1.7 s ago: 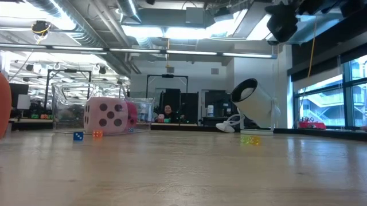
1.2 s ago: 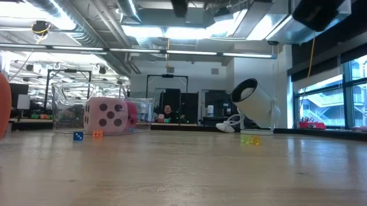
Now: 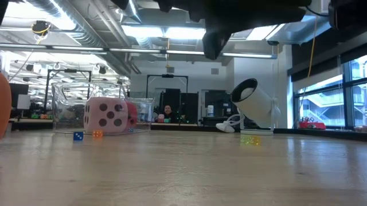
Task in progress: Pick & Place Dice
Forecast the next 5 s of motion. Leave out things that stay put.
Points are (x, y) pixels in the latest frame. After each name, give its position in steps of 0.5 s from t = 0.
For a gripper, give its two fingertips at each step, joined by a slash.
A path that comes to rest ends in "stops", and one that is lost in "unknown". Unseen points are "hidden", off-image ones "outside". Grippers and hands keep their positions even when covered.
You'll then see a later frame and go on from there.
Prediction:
large orange die: hidden hidden hidden hidden hidden hidden hidden (351, 35) (300, 3) (247, 3) (206, 2)
robot's left gripper: (298, 1)/outside outside (287, 8)/outside (304, 22)/(306, 14) (305, 17)/(307, 11) (306, 11)/(307, 4) outside outside outside outside outside

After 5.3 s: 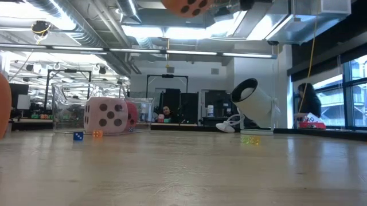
large orange die: (187, 2) (164, 14) (134, 37) (136, 68) (138, 70) (142, 78) (139, 84) (136, 86) (134, 89) (131, 93) (131, 93)
robot's right gripper: outside (184, 0)/(183, 6) (151, 28)/(152, 32) (148, 57)/(150, 60) (150, 60)/(151, 62) (153, 67)/(154, 70) (150, 78)/(151, 81) (147, 76)/(149, 78) (145, 74)/(148, 77) (145, 73)/(149, 78) (148, 54)/(151, 60)

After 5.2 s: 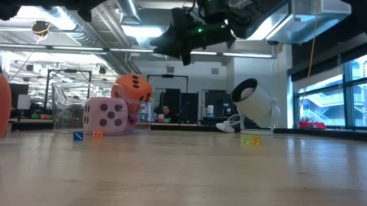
small lime green die: (245, 139) (245, 139) (245, 139) (245, 139) (245, 139) (245, 139) (245, 139) (245, 139) (245, 139) (236, 138) (221, 137)
robot's left gripper: outside outside outside (119, 3)/(119, 3) stops
robot's right gripper: (150, 44)/(153, 51) (164, 36)/(164, 43) (187, 61)/(185, 69) (195, 63)/(193, 72) (227, 88)/(224, 94) (238, 90)/(234, 95) (235, 91)/(235, 94) (243, 104)/(244, 107) (254, 127)/(256, 129) (244, 131)/(248, 133) (246, 144)/(250, 143)

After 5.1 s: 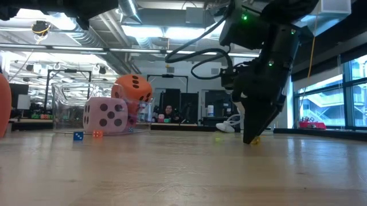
small lime green die: (218, 137) (199, 138) (194, 138) stops
robot's left gripper: (119, 4)/(119, 4) (119, 4)/(119, 4) (119, 4)/(119, 4) (119, 4)/(119, 4) (119, 4)/(119, 4) (119, 4)/(119, 3) (119, 3)/(119, 3) outside outside stops
robot's right gripper: (246, 144)/(250, 144) (250, 146)/(253, 145) (254, 148)/(257, 147) (257, 148)/(259, 148) (261, 149)/(261, 149) (227, 118)/(228, 119) (173, 68)/(175, 70) (145, 35)/(147, 38) (128, 41)/(130, 44) (102, 65)/(104, 67) (103, 80)/(106, 83)

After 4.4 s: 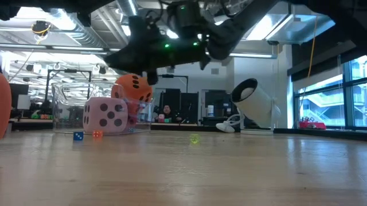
small lime green die: (194, 138) (194, 138) (194, 138) (194, 138) (194, 138) (194, 138) (194, 138) (194, 138) (190, 137) (187, 136) (186, 137)
robot's left gripper: outside outside outside (118, 1)/(118, 1) (118, 0)/outside (118, 1)/(118, 1) (118, 6)/(118, 6) stops
robot's right gripper: (107, 60)/(109, 63) (103, 79)/(105, 81) (102, 80)/(108, 85) (103, 50)/(108, 60) (126, 53)/(129, 62) (150, 63)/(151, 72) (173, 88)/(170, 97) (190, 116)/(186, 122) (198, 136)/(194, 138) (191, 133)/(189, 136) (180, 119)/(178, 125)

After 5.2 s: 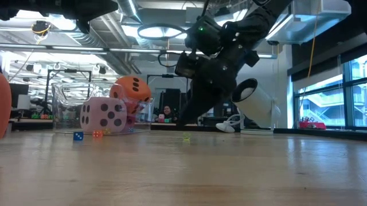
robot's left gripper: (118, 6)/(118, 6) (118, 7)/(118, 6) (118, 6)/(118, 6) (118, 6)/(118, 6) (118, 6)/(118, 6) (118, 4)/(118, 4) outside stops
robot's right gripper: (179, 124)/(177, 126) (180, 130)/(178, 128) (184, 139)/(181, 137) (186, 140)/(185, 140) (158, 82)/(158, 84) (142, 47)/(142, 49) (136, 38)/(137, 40) (109, 62)/(111, 63) (114, 82)/(116, 83) (113, 89)/(119, 92) (112, 88)/(116, 92)

